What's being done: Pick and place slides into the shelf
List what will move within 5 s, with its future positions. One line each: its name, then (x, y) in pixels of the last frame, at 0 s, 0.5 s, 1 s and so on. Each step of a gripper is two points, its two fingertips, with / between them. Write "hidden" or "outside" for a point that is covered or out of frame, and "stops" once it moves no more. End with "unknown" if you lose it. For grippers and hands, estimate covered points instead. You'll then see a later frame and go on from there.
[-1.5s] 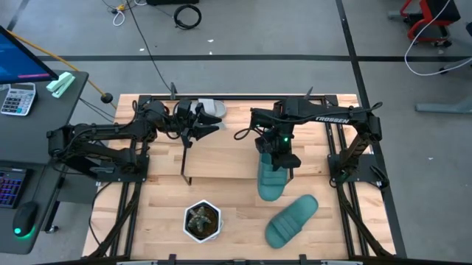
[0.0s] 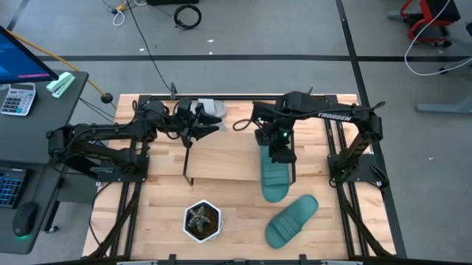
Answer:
robot's left gripper: (222, 120)/(219, 127) (210, 115)/(207, 124) (203, 112)/(202, 120) (203, 110)/(201, 118) (204, 114)/(202, 121) (206, 127)/(202, 135) stops
robot's right gripper: (272, 164)/(270, 158) (253, 156)/(252, 150) (254, 165)/(252, 158) (261, 167)/(260, 160) (291, 175)/(292, 168) (296, 207)/(299, 201) (299, 224)/(304, 219) (295, 225)/(302, 220) (292, 224)/(299, 218) (287, 230)/(294, 223) (288, 234)/(290, 232)

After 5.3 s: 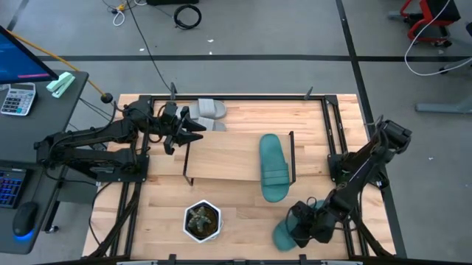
teal slide sandal: (299, 225) (293, 208) (287, 191) (276, 173) (259, 156) (247, 157) (236, 147) (237, 157) (240, 165) (242, 167) (243, 169)
robot's left gripper: (206, 129)/(203, 136) (206, 129)/(203, 136) (205, 128)/(202, 135) (205, 126)/(202, 134) (206, 119)/(204, 126) (206, 116)/(204, 122) (206, 119)/(204, 125) stops
robot's right gripper: (294, 237)/(294, 237) (308, 253)/(308, 252) (298, 215)/(298, 214) (277, 186)/(277, 186) (263, 167)/(263, 167) (254, 169)/(254, 169) (242, 160)/(241, 160) (243, 170)/(243, 170) (246, 178)/(246, 177) (247, 182)/(246, 182) (248, 182)/(248, 182)

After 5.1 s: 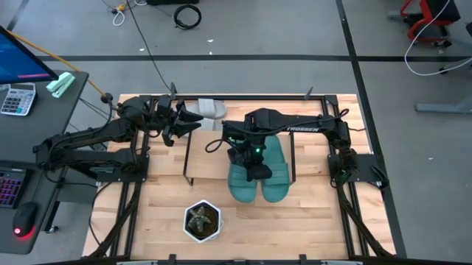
robot's right gripper: (248, 182)/(248, 182) (252, 180)/(251, 180) (254, 182)/(254, 181) (253, 178)/(253, 178) (254, 176)/(254, 175) stops

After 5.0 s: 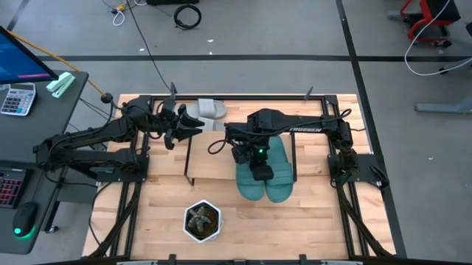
robot's left gripper: (204, 124)/(202, 130) (204, 124)/(202, 130) (204, 124)/(202, 130) (204, 124)/(202, 131) (204, 124)/(202, 131) (204, 124)/(202, 131) (204, 124)/(202, 131) (204, 124)/(202, 131) (204, 132)/(200, 138) (200, 147)/(196, 153) (201, 147)/(197, 152)
robot's right gripper: (255, 179)/(253, 174) (253, 179)/(251, 174) (253, 179)/(252, 174) (255, 179)/(253, 174) (255, 176)/(254, 171) (257, 172)/(255, 166) (254, 165)/(253, 159) (241, 175)/(240, 169) (250, 192)/(248, 186) (249, 202)/(248, 196) (251, 205)/(252, 197)

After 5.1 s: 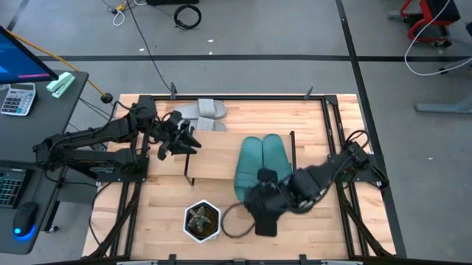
robot's right gripper: (252, 209)/(252, 201) (240, 224)/(243, 217) (245, 211)/(247, 207) (252, 198)/(254, 195) (256, 193)/(257, 192) (261, 191)/(262, 189) (263, 185)/(263, 184) (253, 191)/(253, 190) (243, 201)/(244, 200) (250, 199)/(250, 199) (253, 195)/(254, 195)

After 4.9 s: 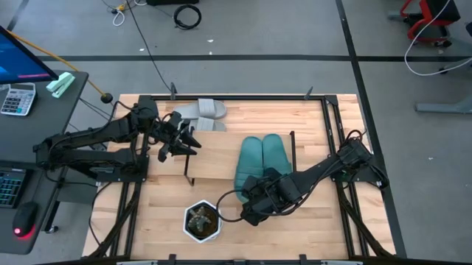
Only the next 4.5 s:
robot's left gripper: (201, 147)/(197, 153) (201, 147)/(197, 153) (201, 147)/(197, 153) (201, 147)/(197, 153) (201, 147)/(197, 153) (200, 118)/(200, 123) (197, 104)/(199, 105) (197, 93)/(199, 93) (190, 86)/(190, 87) (174, 84)/(176, 85)
robot's right gripper: (252, 196)/(252, 195) (257, 193)/(257, 193) (260, 190)/(260, 190) (262, 188)/(262, 188) (261, 196)/(261, 195) (253, 176)/(254, 176) (248, 147)/(249, 146) (245, 102)/(247, 100) (244, 70)/(245, 68) (230, 80)/(233, 79)

